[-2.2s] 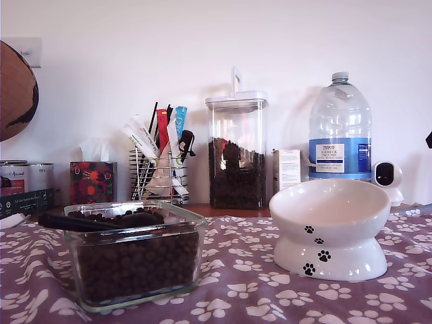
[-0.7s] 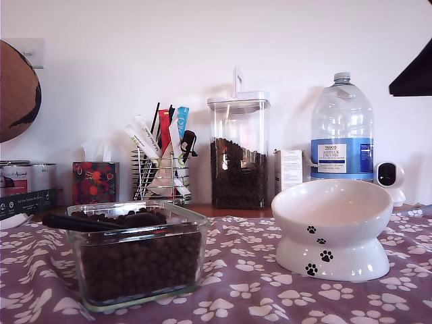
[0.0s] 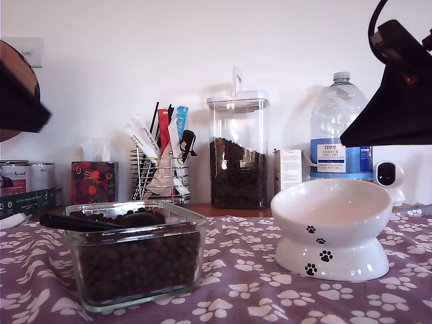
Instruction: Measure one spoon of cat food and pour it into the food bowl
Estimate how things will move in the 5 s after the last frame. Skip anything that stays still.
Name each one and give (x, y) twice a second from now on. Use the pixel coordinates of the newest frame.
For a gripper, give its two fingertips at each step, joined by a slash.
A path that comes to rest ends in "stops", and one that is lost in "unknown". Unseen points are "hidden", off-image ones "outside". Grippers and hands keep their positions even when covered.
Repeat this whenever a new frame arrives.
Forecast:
black measuring spoon: (108, 223) (108, 223) (108, 223) (108, 223) (110, 223) (113, 222) (115, 215) (114, 195) (112, 191) (110, 176) (95, 203)
left gripper: (39, 129)/(49, 116) (49, 127)/(65, 113) (47, 180)/(81, 173) (57, 225)/(101, 219) (66, 228)/(90, 223) (64, 231)/(78, 223) (59, 224)/(66, 214) (49, 194)/(57, 185) (39, 185)/(47, 174) (37, 160)/(44, 149) (17, 189)/(24, 177)
right gripper: (341, 138)/(344, 145) (344, 141)/(348, 148) (343, 138)/(346, 145) (343, 138)/(346, 145) (343, 138)/(346, 145) (342, 138)/(346, 145) (342, 138)/(346, 145) (324, 130)/(328, 139) (305, 117)/(310, 128) (301, 111)/(306, 124) (302, 111)/(306, 124)

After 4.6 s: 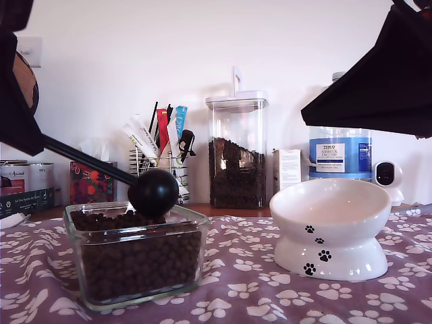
black measuring spoon: (110, 171) (91, 211) (90, 204) (82, 212) (90, 210) (87, 214) (82, 216) (83, 209) (83, 206) (83, 217) (84, 218)
square glass container of kibble: (137, 253) (137, 253) (137, 253) (137, 253) (137, 253) (137, 253) (132, 253) (129, 253) stops
left gripper: (37, 152)/(44, 141) (12, 198)/(20, 186) (19, 185)/(25, 175) (12, 212)/(18, 200) (16, 196)/(23, 186) (8, 208)/(13, 195) (5, 229)/(11, 215) (8, 218)/(14, 205) (7, 204)/(14, 194) (17, 188)/(25, 184) (63, 96)/(68, 94)

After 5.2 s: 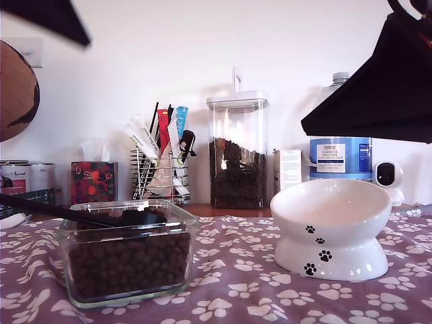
black measuring spoon: (84, 218) (84, 218) (84, 218) (84, 218) (84, 218) (84, 218) (84, 218) (85, 217) (87, 216) (88, 214) (86, 206)
left gripper: (86, 45)/(89, 41) (39, 46)/(44, 39) outside outside (13, 198)/(32, 184) (23, 206)/(38, 193) (33, 214)/(45, 201) (40, 218)/(50, 206) (42, 216)/(51, 206) (43, 214)/(50, 205) (40, 205)/(46, 196)

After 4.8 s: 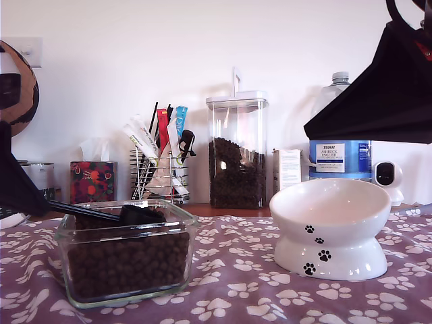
black measuring spoon: (88, 213) (83, 194) (69, 157) (69, 159) (80, 167) (92, 174) (95, 186) (94, 196) (92, 204) (86, 215) (83, 222)
left gripper: (43, 213)/(49, 205) (35, 191)/(42, 183) (22, 151)/(29, 143) (22, 143)/(30, 135) (38, 148)/(45, 140) (56, 153)/(64, 147) (59, 164)/(69, 158) (57, 177)/(67, 169) (55, 188)/(65, 179) (44, 204)/(53, 194) (34, 216)/(42, 207)

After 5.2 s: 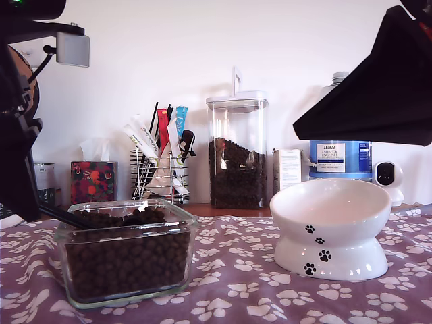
black measuring spoon: (82, 224) (81, 223) (81, 222) (84, 216) (88, 200) (94, 180) (110, 156) (136, 137) (177, 122) (218, 108) (253, 120)
square glass container of kibble: (126, 252) (119, 252) (110, 252) stops
spoonful of brown kibble: (128, 236) (126, 234) (124, 232) (129, 227) (135, 213) (142, 191) (158, 165) (183, 144) (221, 128) (258, 113) (293, 125)
left gripper: (32, 219)/(39, 210) (29, 219)/(36, 209) (26, 216)/(34, 206) (32, 209)/(40, 200) (37, 195)/(45, 186) (44, 178)/(53, 168) (62, 158)/(70, 147) (91, 140)/(98, 129) (137, 127)/(144, 116) (183, 113)/(190, 103) (222, 125)/(228, 115)
right gripper: (293, 125)/(299, 138) (292, 124)/(298, 138) (292, 124)/(298, 138) (292, 124)/(298, 138) (295, 122)/(301, 135) (315, 125)/(320, 136) (354, 141)/(359, 150) (376, 150)/(381, 158) (373, 148)/(378, 156) (369, 146)/(375, 154) (370, 146)/(375, 154)

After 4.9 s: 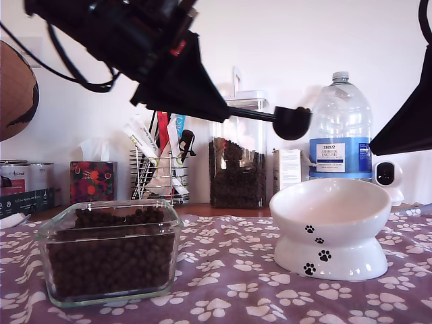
black measuring spoon: (253, 115) (251, 140) (252, 154) (262, 155) (273, 156) (279, 158) (286, 157) (287, 147) (284, 141) (286, 128) (298, 137)
spoonful of brown kibble: (294, 120) (289, 146) (291, 162) (303, 166) (315, 170) (320, 177) (329, 192) (322, 216) (329, 221) stops
left gripper: (223, 120)/(229, 111) (218, 142)/(225, 134) (221, 156)/(227, 148) (232, 155)/(237, 147) (240, 156)/(247, 146) (247, 155)/(253, 146) (257, 150)/(262, 141) (259, 136)/(264, 130) (257, 126)/(264, 119) (258, 117)/(264, 110) (267, 132)/(272, 123)
right gripper: (369, 145)/(375, 154) (372, 148)/(377, 156) (374, 148)/(379, 157) (378, 152)/(383, 161) (385, 151)/(389, 159) (387, 151)/(391, 159) (387, 151)/(391, 159) (386, 151)/(391, 159) (383, 151)/(388, 159) (375, 137)/(380, 145) (371, 128)/(376, 137)

